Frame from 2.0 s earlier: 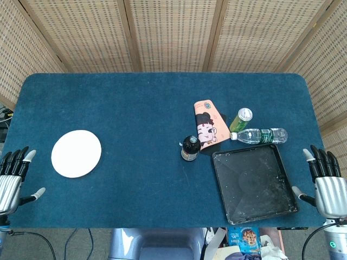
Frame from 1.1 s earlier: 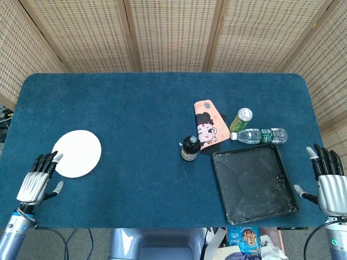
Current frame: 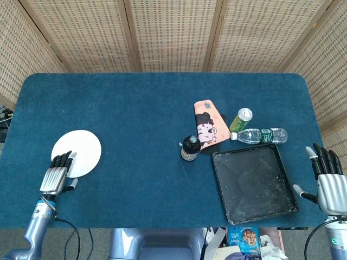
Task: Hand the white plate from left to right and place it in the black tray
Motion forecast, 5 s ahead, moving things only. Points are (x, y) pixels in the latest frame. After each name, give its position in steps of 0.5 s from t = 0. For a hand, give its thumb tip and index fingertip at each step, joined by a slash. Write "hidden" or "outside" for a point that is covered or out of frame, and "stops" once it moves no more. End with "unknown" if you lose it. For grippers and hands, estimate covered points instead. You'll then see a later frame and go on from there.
white round plate: (76, 154) (76, 153) (78, 148) (91, 149) (128, 163) (163, 184) (165, 187) (155, 181) stops
left robot hand: (76, 179)/(76, 153) (78, 175)/(78, 152) (74, 166)/(75, 161) (83, 160)/(83, 156) (116, 172)/(118, 169) (149, 191)/(152, 188) (150, 195)/(171, 181) (125, 185)/(147, 159) (93, 165)/(105, 131) (55, 157)/(47, 117) (43, 162)/(26, 123)
right robot hand: (294, 185)/(307, 147) (294, 185)/(307, 147) (294, 185)/(307, 147) (296, 184)/(309, 146) (295, 183)/(307, 145) (296, 183)/(307, 145) (298, 181)/(310, 144) (293, 184)/(303, 147) (281, 190)/(284, 153) (238, 201)/(216, 175) (187, 203)/(165, 191)

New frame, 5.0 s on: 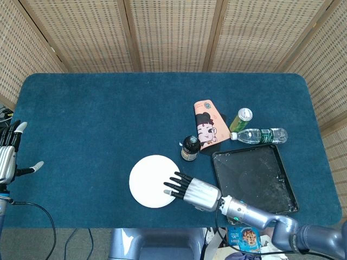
white round plate: (155, 181) (155, 181) (155, 181) (152, 177) (148, 170) (147, 171) (150, 168) (182, 147) (226, 143) (248, 158) (249, 167)
left robot hand: (43, 162)/(26, 123) (46, 163)/(31, 124) (48, 163)/(33, 125) (48, 163)/(34, 125) (48, 164)/(34, 125) (48, 164)/(34, 125) (50, 165)/(36, 126) stops
right robot hand: (187, 203)/(165, 191) (169, 200)/(150, 194) (162, 198)/(147, 194) (158, 192)/(145, 189) (156, 183)/(147, 179) (155, 182)/(147, 179) (160, 176)/(154, 173) (200, 159)/(194, 154) (245, 157)/(240, 150) (264, 170)/(257, 163) (264, 178)/(257, 171)

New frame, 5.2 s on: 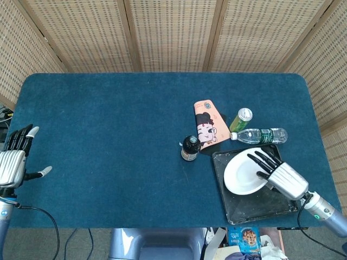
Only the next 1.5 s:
left robot hand: (51, 167)/(38, 127) (51, 169)/(38, 129) (48, 174)/(35, 134) (46, 178)/(33, 139)
right robot hand: (264, 181)/(256, 174) (278, 188)/(261, 166) (292, 192)/(279, 160) (301, 197)/(293, 159)

